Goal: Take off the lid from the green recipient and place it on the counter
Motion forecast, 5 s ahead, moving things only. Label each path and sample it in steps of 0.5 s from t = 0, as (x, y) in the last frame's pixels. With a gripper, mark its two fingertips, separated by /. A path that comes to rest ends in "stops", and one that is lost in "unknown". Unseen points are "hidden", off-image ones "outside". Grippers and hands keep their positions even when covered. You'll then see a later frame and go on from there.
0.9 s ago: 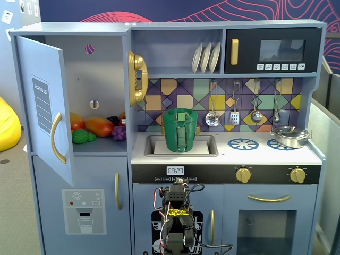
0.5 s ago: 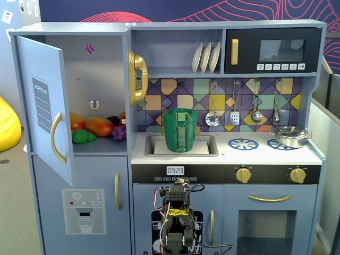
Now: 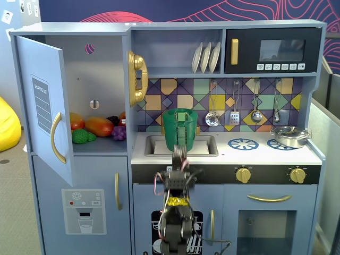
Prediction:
round green lid: (180, 115) (180, 115) (180, 115) (180, 115) (192, 114) (221, 111) (246, 115) (247, 141) (242, 146) stops
black robot gripper: (177, 168)/(183, 168) (173, 124)/(186, 124) (173, 116)/(189, 117) (176, 116)/(187, 116) (188, 115)/(196, 115) (214, 113)/(223, 114) (237, 117)/(246, 120) (239, 141)/(248, 143) (234, 146)/(244, 148) (224, 141)/(235, 144) (204, 154)/(214, 156)

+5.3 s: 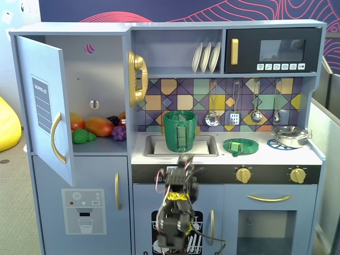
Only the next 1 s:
black robot gripper: (183, 177)/(191, 178) (178, 195)/(183, 195) (178, 194)/(183, 194)

